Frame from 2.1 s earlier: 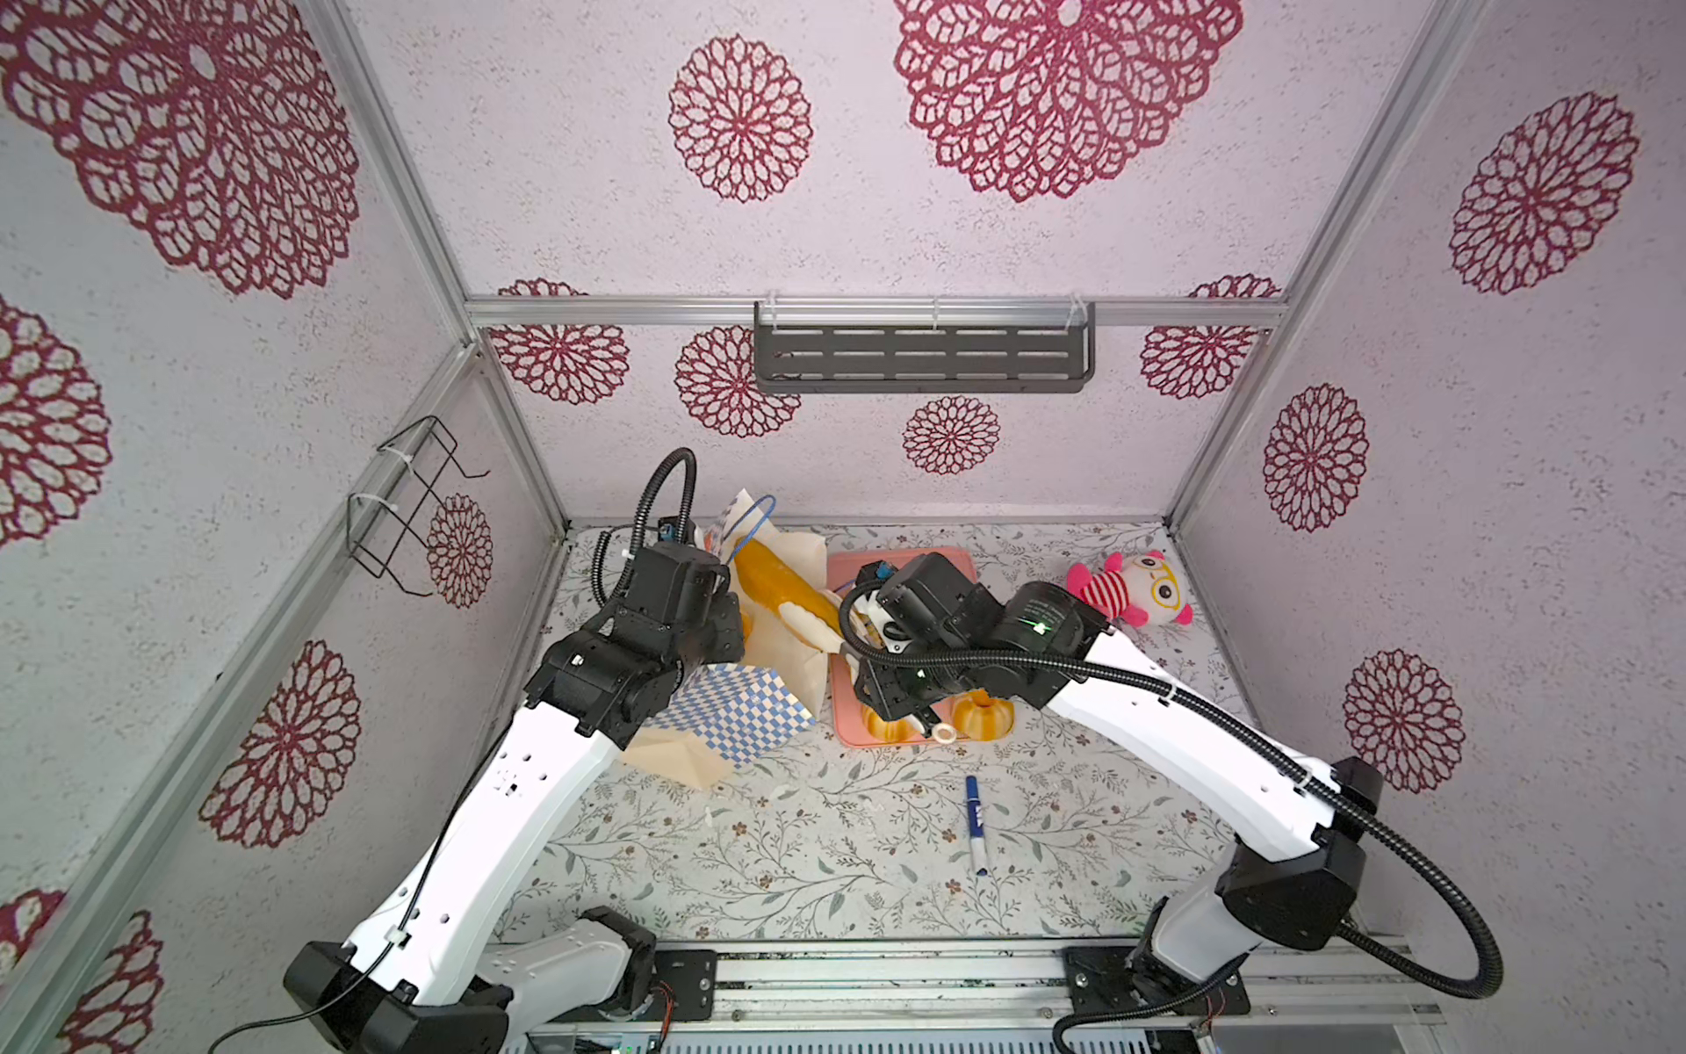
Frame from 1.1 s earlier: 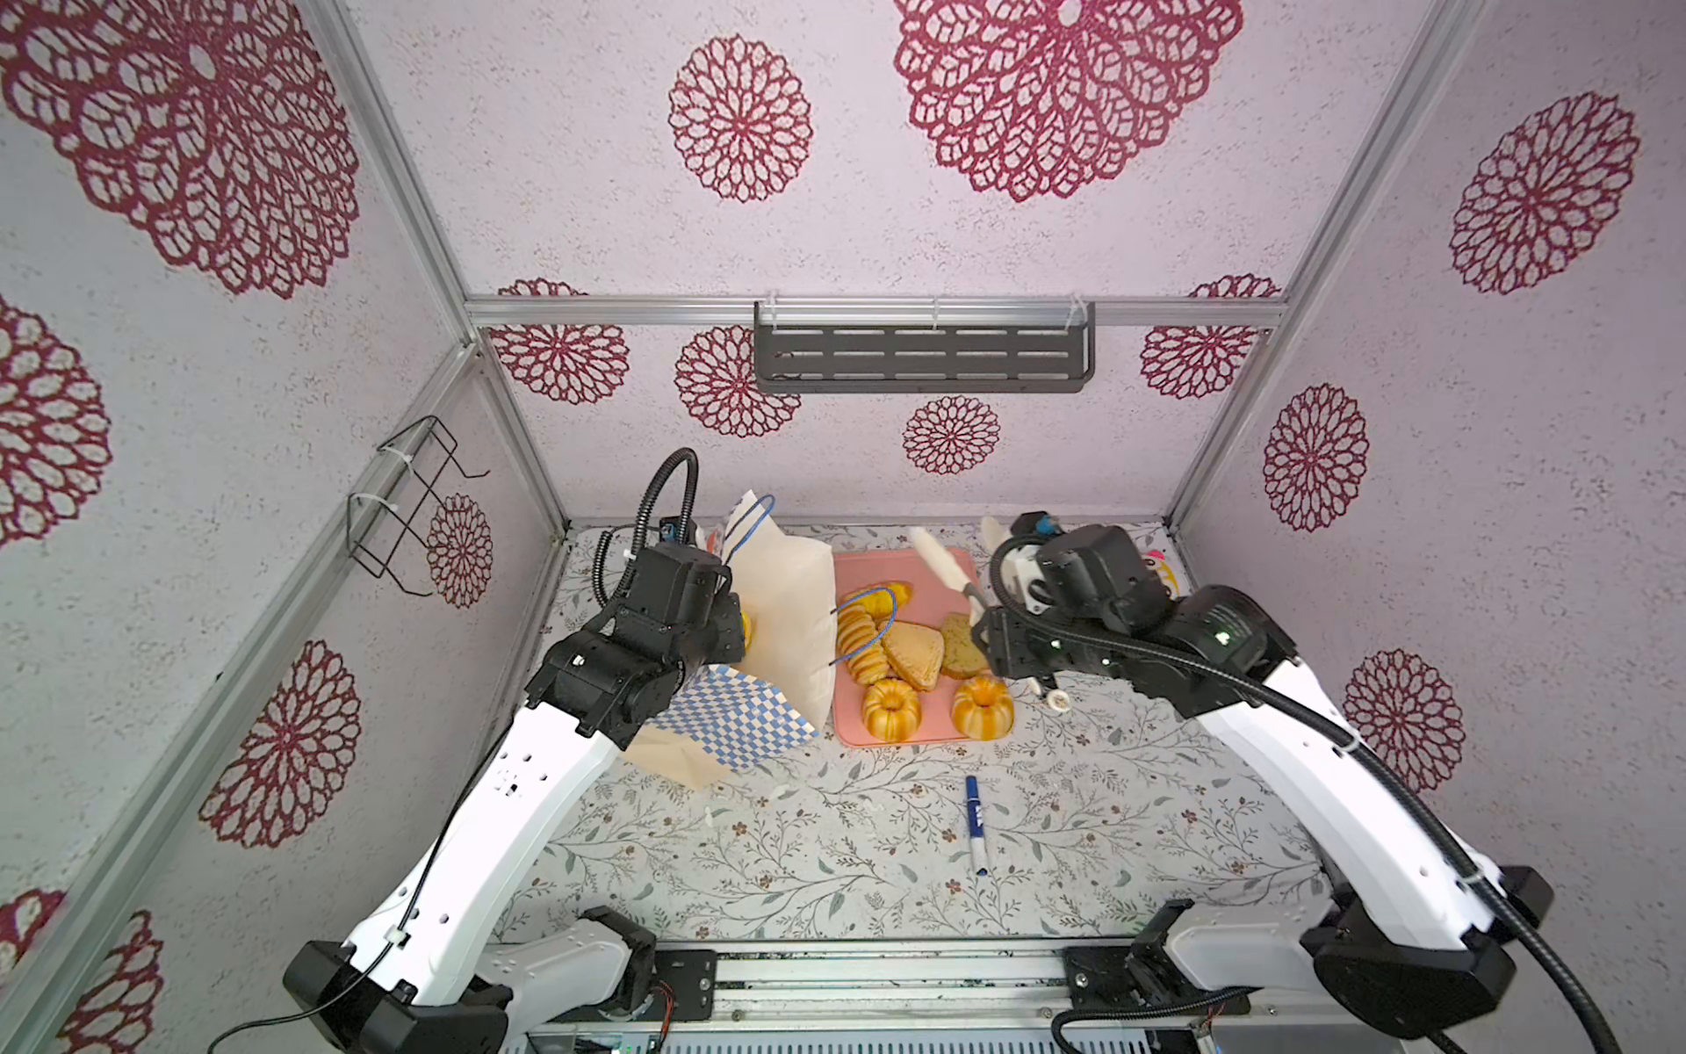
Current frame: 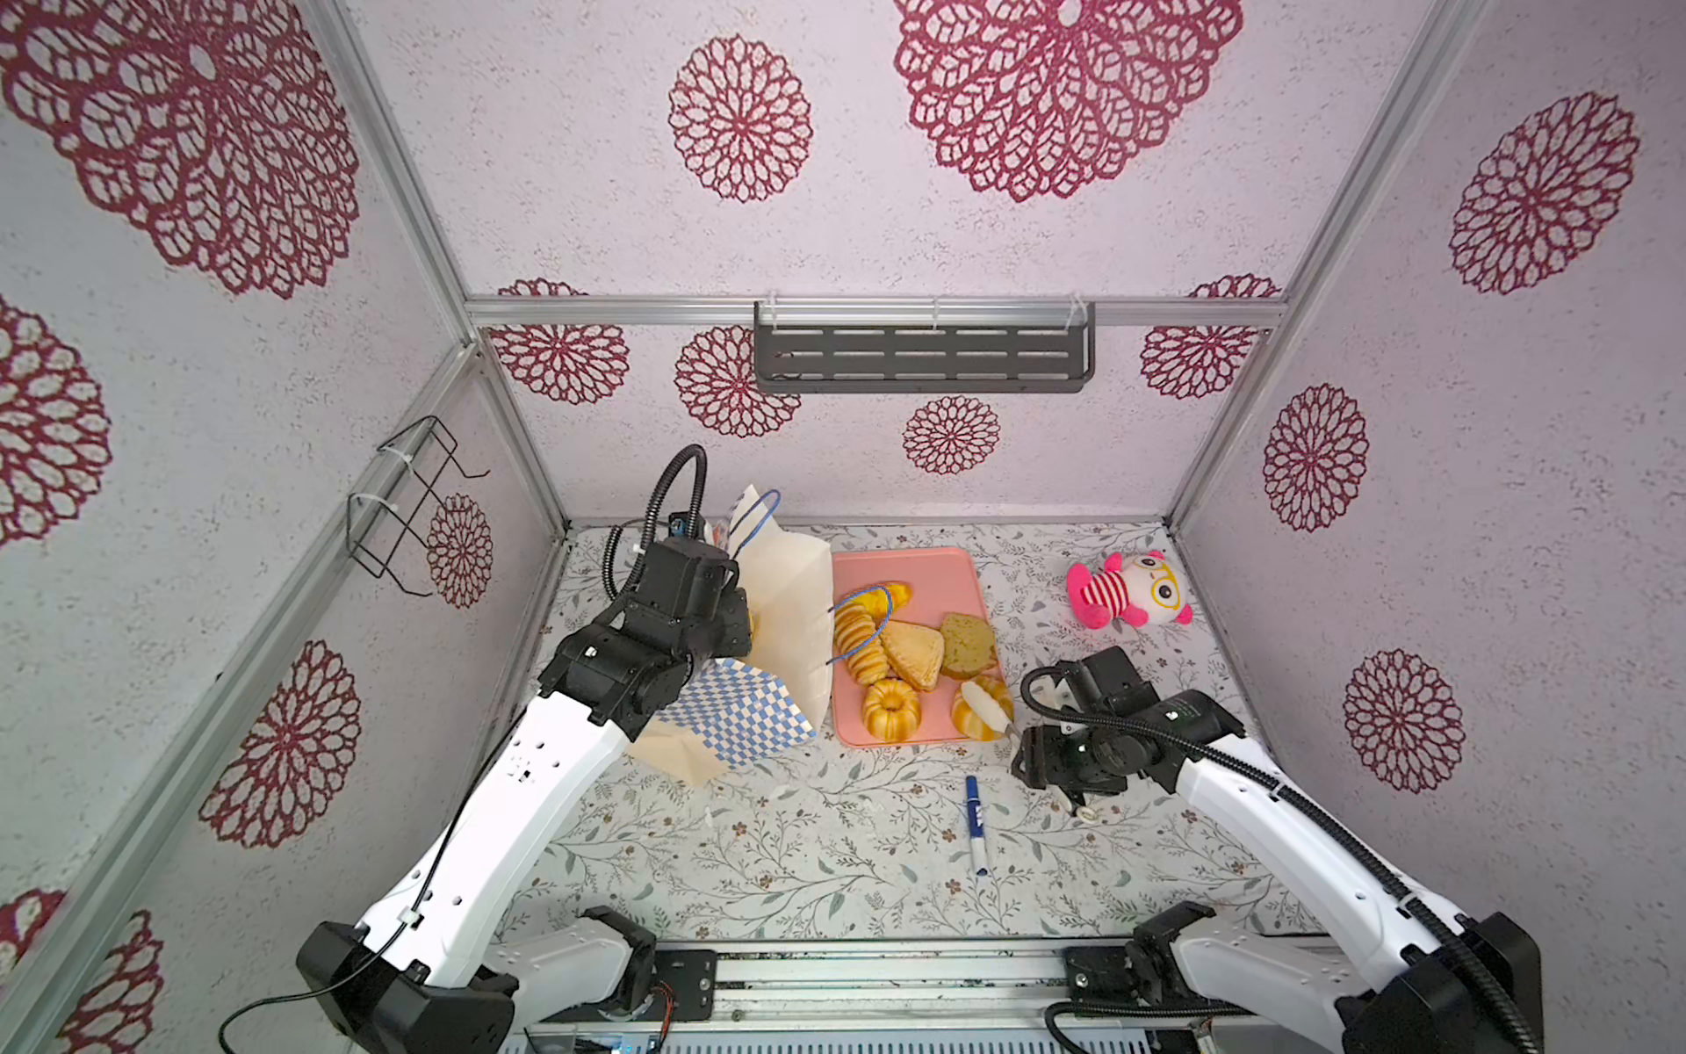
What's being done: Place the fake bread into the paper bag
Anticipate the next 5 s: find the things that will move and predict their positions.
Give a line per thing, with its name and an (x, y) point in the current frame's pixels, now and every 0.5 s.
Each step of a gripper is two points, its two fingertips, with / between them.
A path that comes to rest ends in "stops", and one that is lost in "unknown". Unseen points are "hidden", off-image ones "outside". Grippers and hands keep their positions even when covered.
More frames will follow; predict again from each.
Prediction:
round fluted bun: (983, 709) (983, 709) (982, 706) (977, 701) (977, 655) (973, 551) (857, 558) (796, 581) (747, 623) stops
robot's right gripper: (1014, 770)/(1059, 775) (1001, 782)/(1047, 782) (996, 777)/(1042, 773) (1002, 777)/(1034, 774) (1010, 743)/(1038, 742) (1007, 653)/(1035, 653) (897, 645)/(924, 639) (851, 667)/(880, 656) (843, 674)/(886, 657) (852, 664)/(895, 647) (970, 608)/(1015, 604)

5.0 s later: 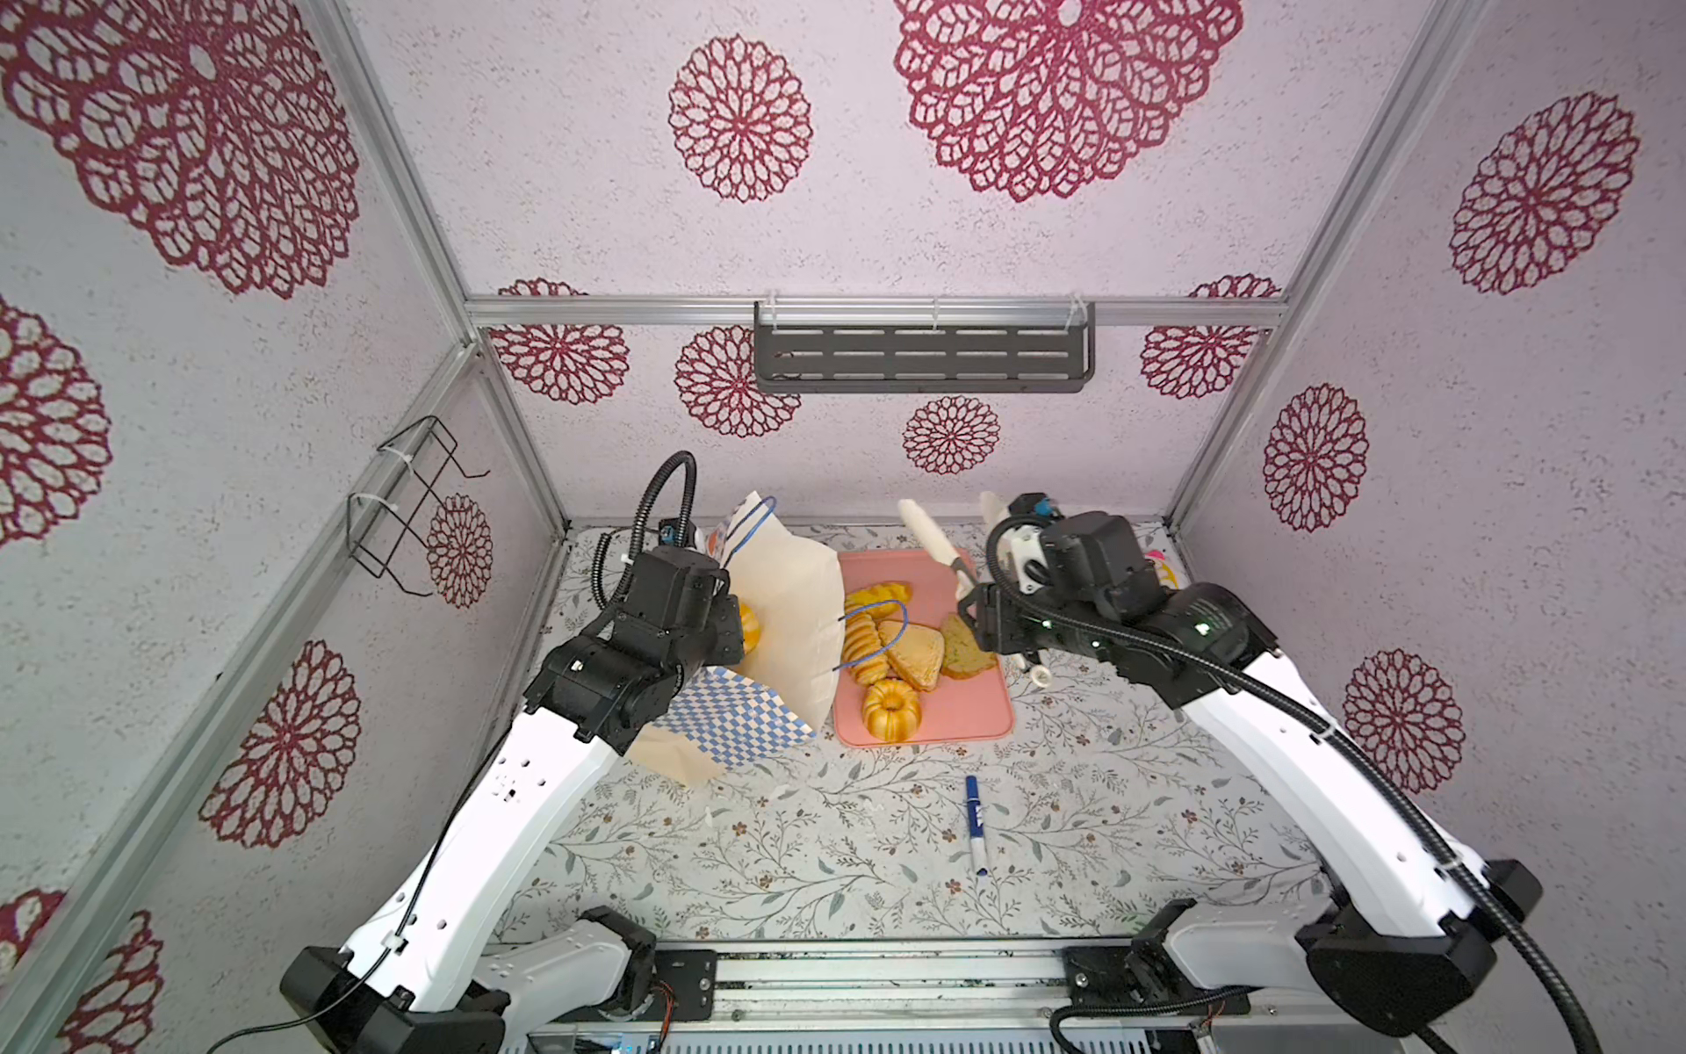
triangular toast: (911, 651) (911, 651) (911, 651) (911, 651) (911, 648) (911, 648) (911, 648) (917, 624) (951, 572) (928, 509) (829, 545)
robot's right gripper: (959, 608)/(1004, 603) (1000, 683)/(1037, 692) (970, 716)/(998, 731) (963, 736)/(988, 752) (944, 743)/(967, 757) (938, 738)/(957, 750) (941, 738)/(952, 745) (952, 718)/(963, 724) (984, 680)/(997, 685) (977, 634)/(990, 636) (916, 670)/(930, 666)

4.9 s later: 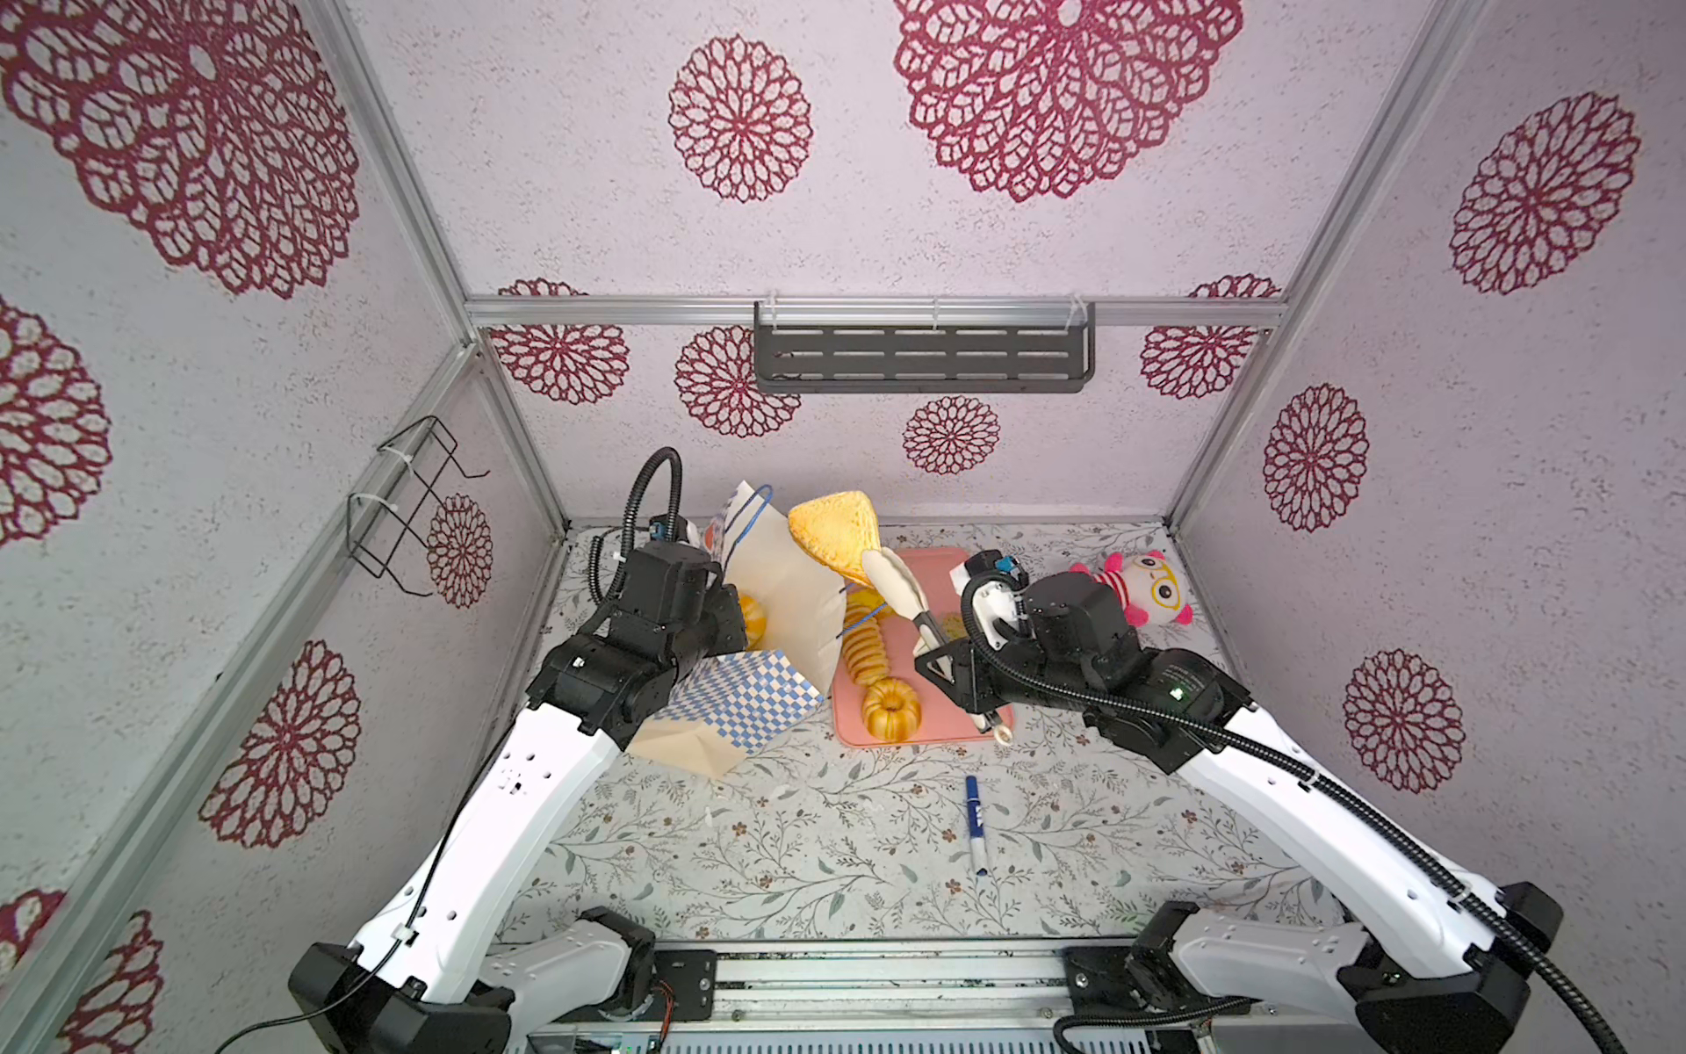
triangular toast: (835, 530) (802, 609) (775, 651) (775, 651) (773, 649) stops
robot's left gripper: (720, 604)/(723, 603) (720, 604)/(723, 603) (719, 604)/(722, 603) (718, 604)/(722, 603) (717, 603)/(720, 603) (686, 612)/(689, 611) (679, 618)/(682, 617) (696, 616)/(698, 615) stops
robot's right gripper: (918, 663)/(932, 659) (888, 688)/(906, 681) (883, 680)/(913, 668) (938, 644)/(971, 635) (1008, 654)/(1039, 657) (1003, 690)/(1031, 695) (976, 736)/(1002, 740) (944, 774)/(972, 775) (932, 766)/(957, 767) (930, 769)/(952, 769) (930, 750)/(958, 749)

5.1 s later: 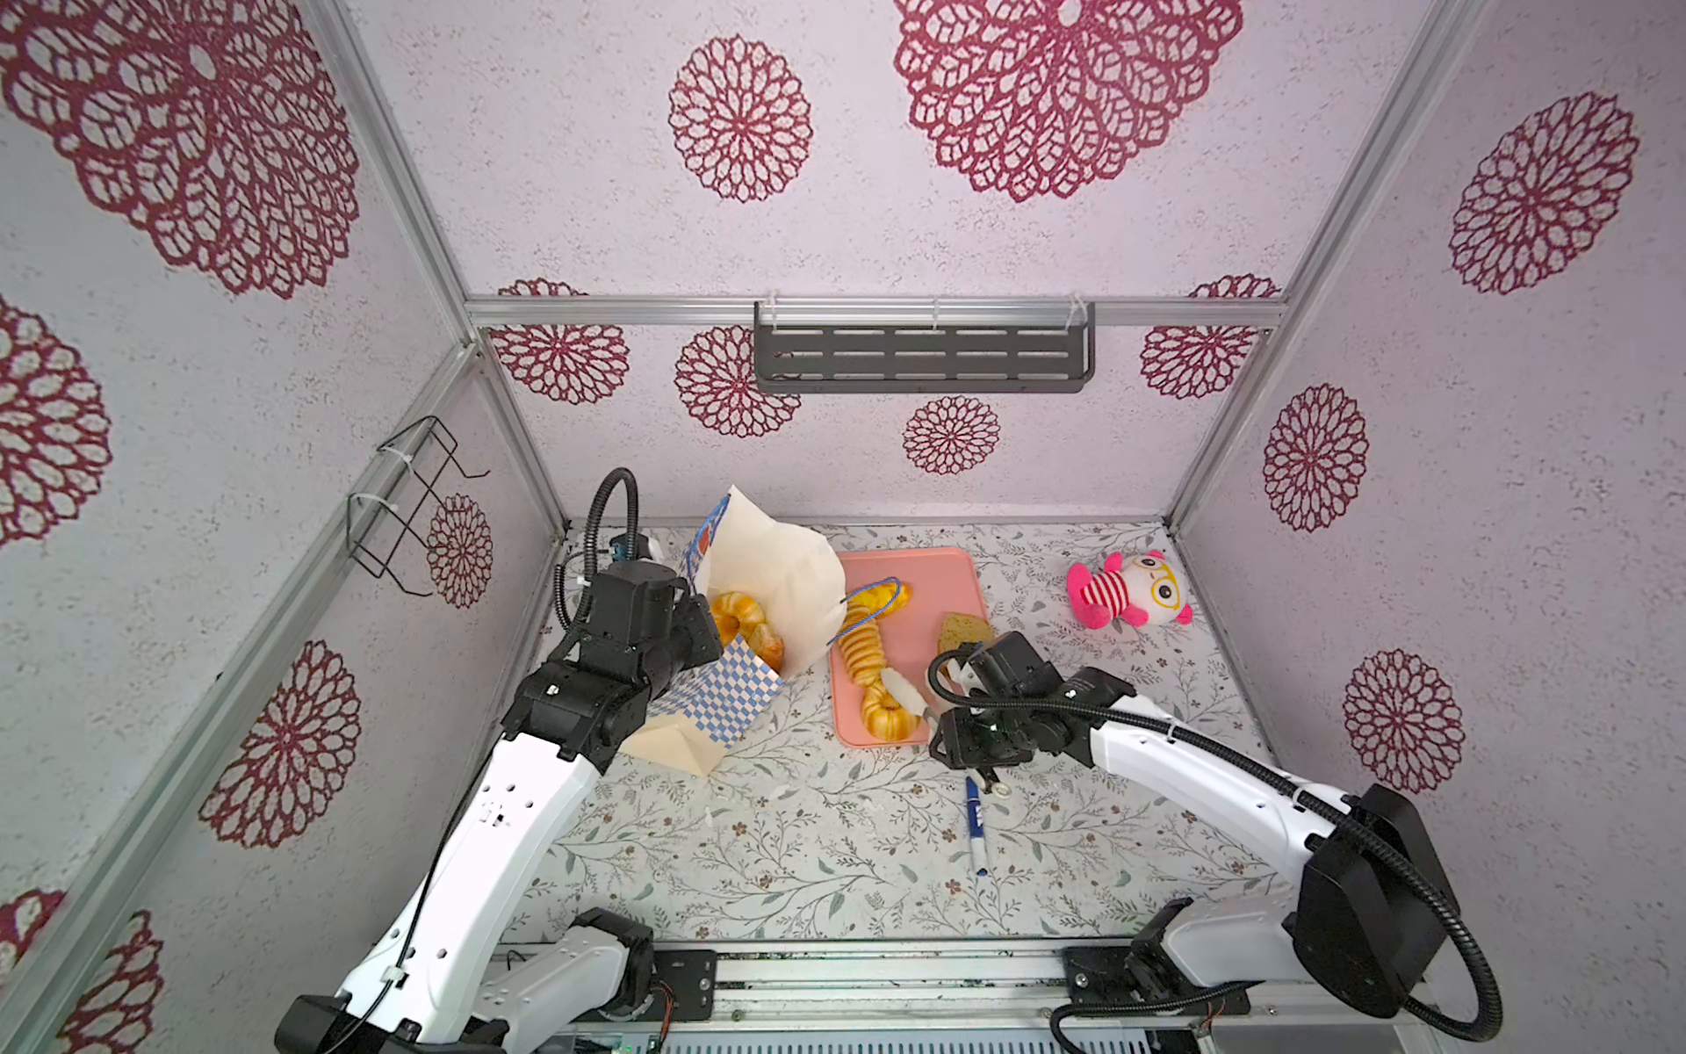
round fluted bun: (890, 709) (890, 709) (890, 709) (902, 691) (925, 634) (930, 573) (848, 516) (793, 613) (761, 596) stops
robot's right gripper: (931, 752)/(961, 751) (932, 761)/(962, 760) (934, 765)/(957, 765) (949, 752)/(964, 752) (977, 706)/(992, 707) (982, 649)/(997, 650) (907, 599)/(922, 598) (841, 643)/(869, 638) (845, 635)/(871, 630) (942, 589)/(972, 585) (990, 682)/(1025, 678)

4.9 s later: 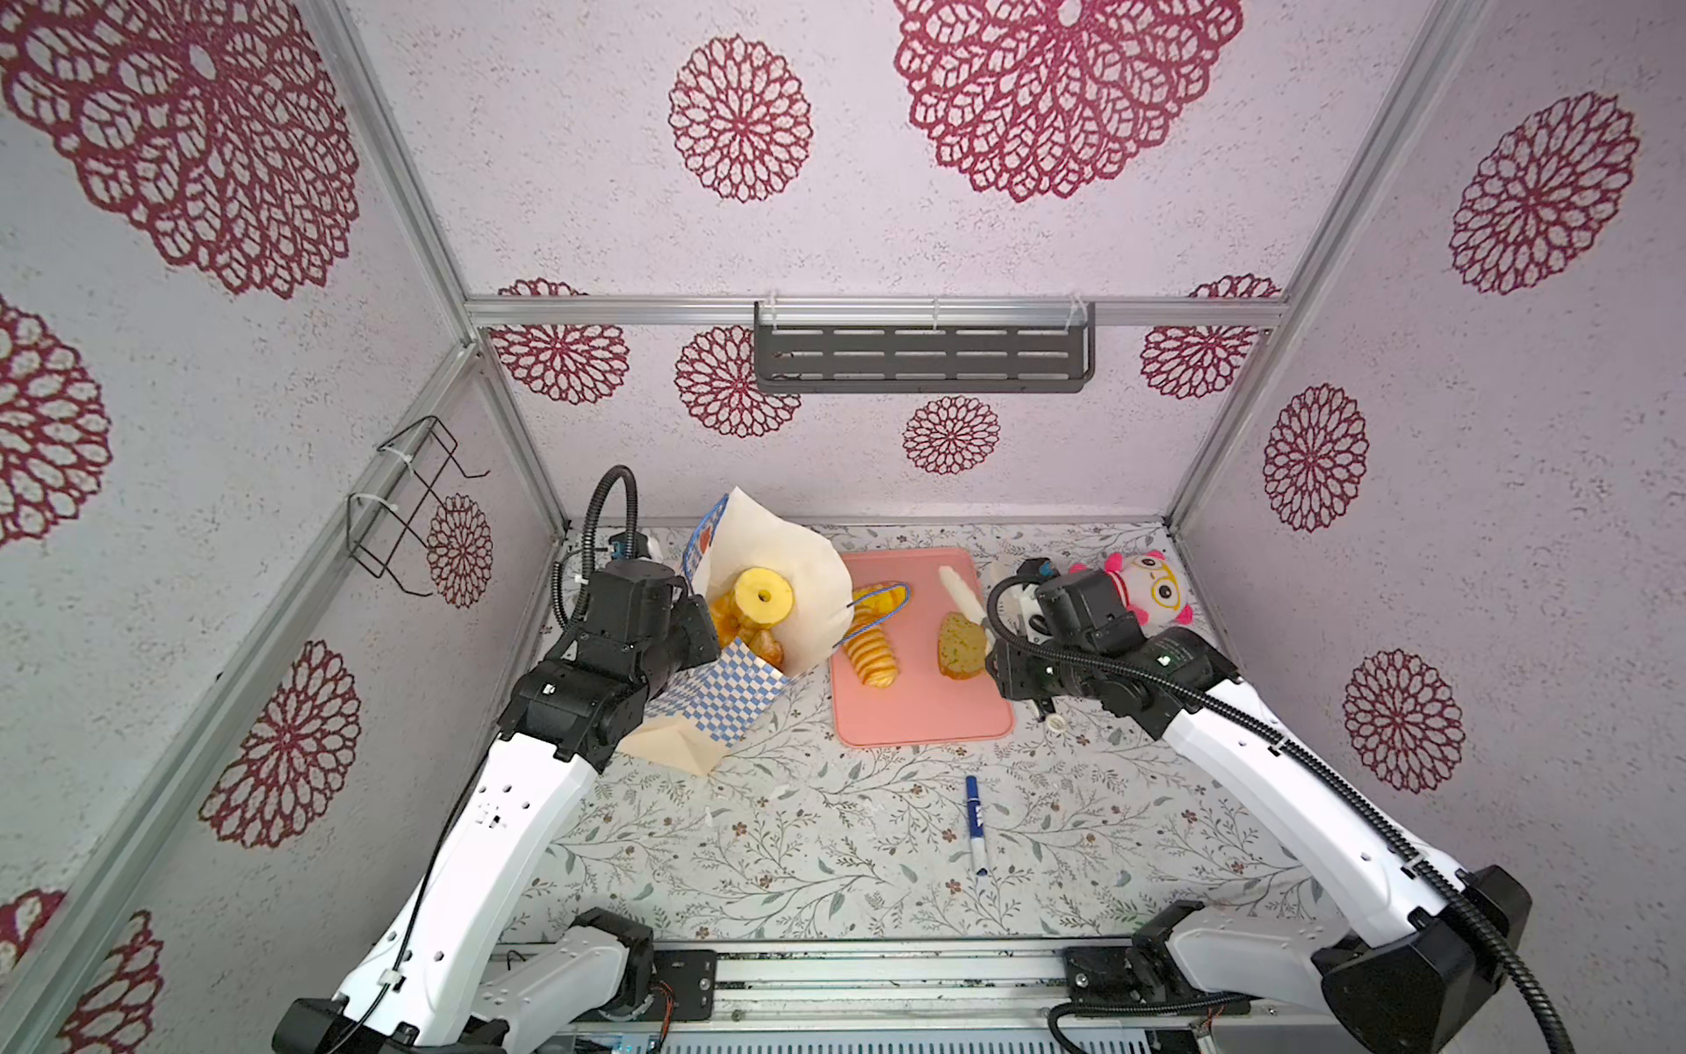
striped spiral bread: (869, 653) (869, 653) (869, 653) (869, 653) (869, 651) (871, 648) (875, 639) (906, 614) (933, 544) (872, 520) (789, 548)
robot's right gripper: (988, 663)/(1022, 659) (955, 728)/(991, 722) (912, 724)/(952, 714) (901, 716)/(938, 708) (899, 715)/(934, 707) (899, 718)/(926, 710) (906, 715)/(926, 710) (934, 711)/(952, 707) (980, 653)/(1000, 651) (917, 618)/(936, 614) (854, 665)/(878, 656)

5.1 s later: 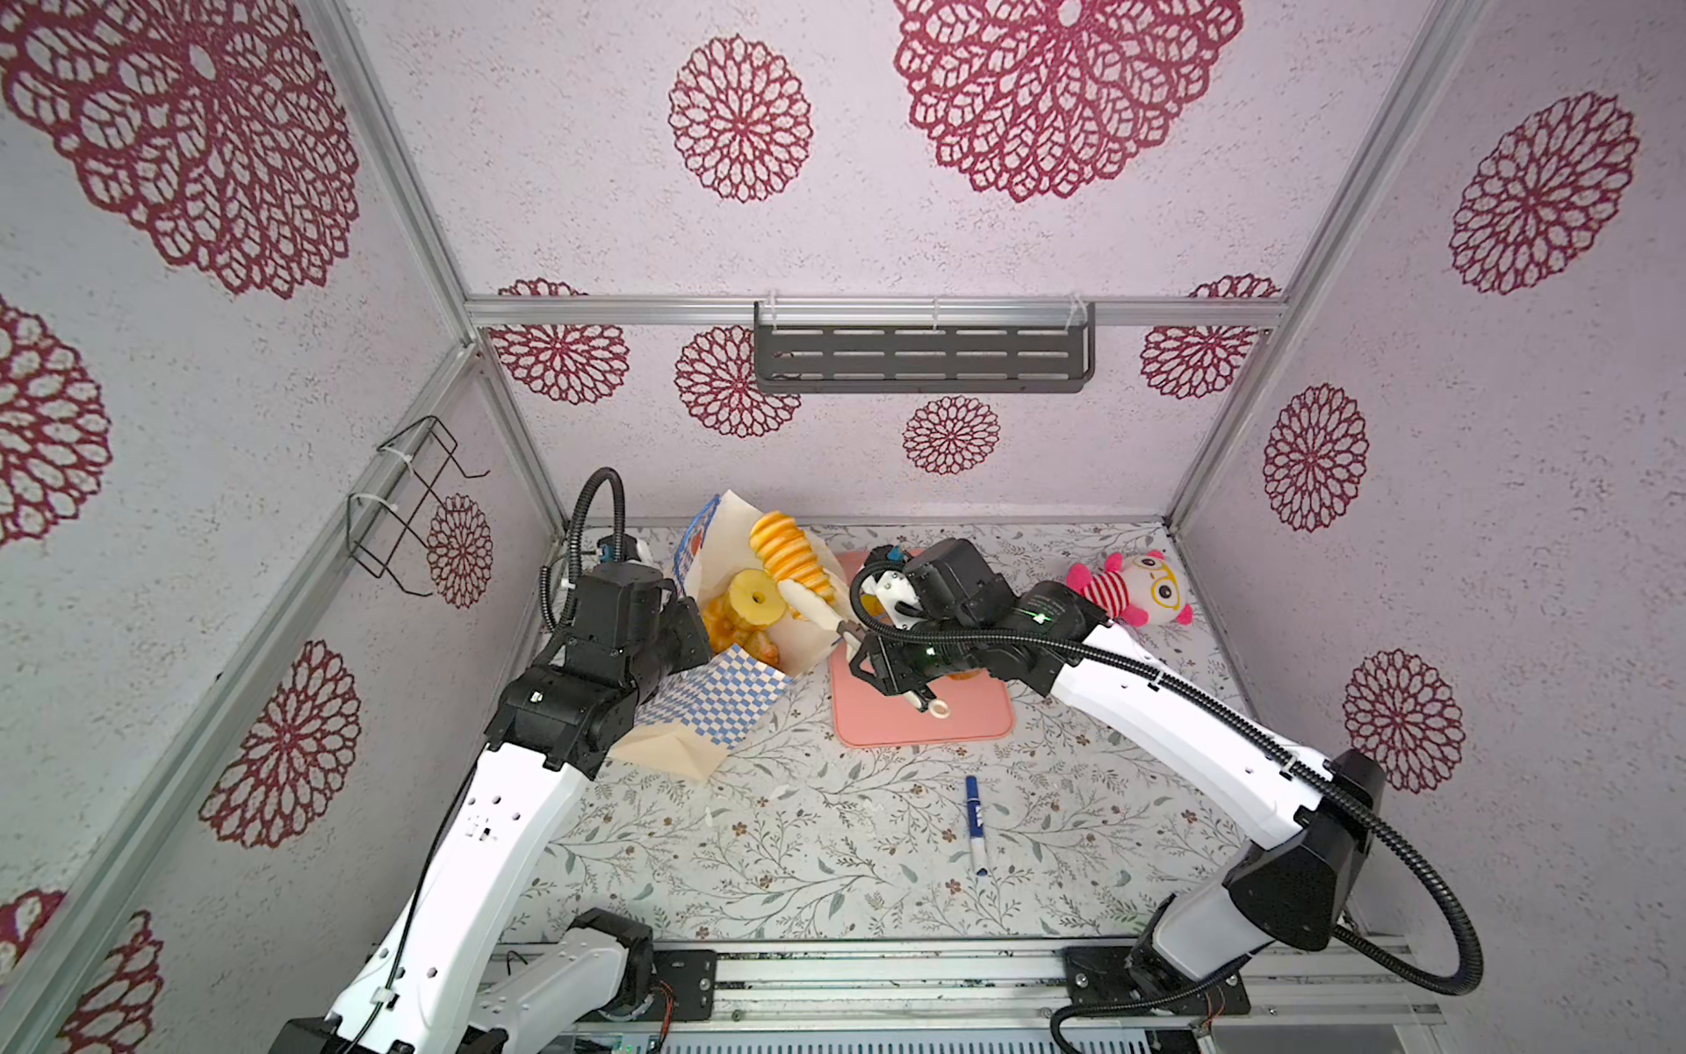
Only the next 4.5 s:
striped spiral bread: (788, 556) (780, 609) (777, 630) stops
robot's right gripper: (852, 669)/(876, 659) (844, 674)/(875, 662) (848, 652)/(880, 640) (928, 590)/(962, 585) (992, 623)/(1022, 628) (987, 662)/(1013, 670) (962, 664)/(983, 674) (929, 664)/(950, 675) (902, 651)/(921, 664) (907, 634)/(931, 646)

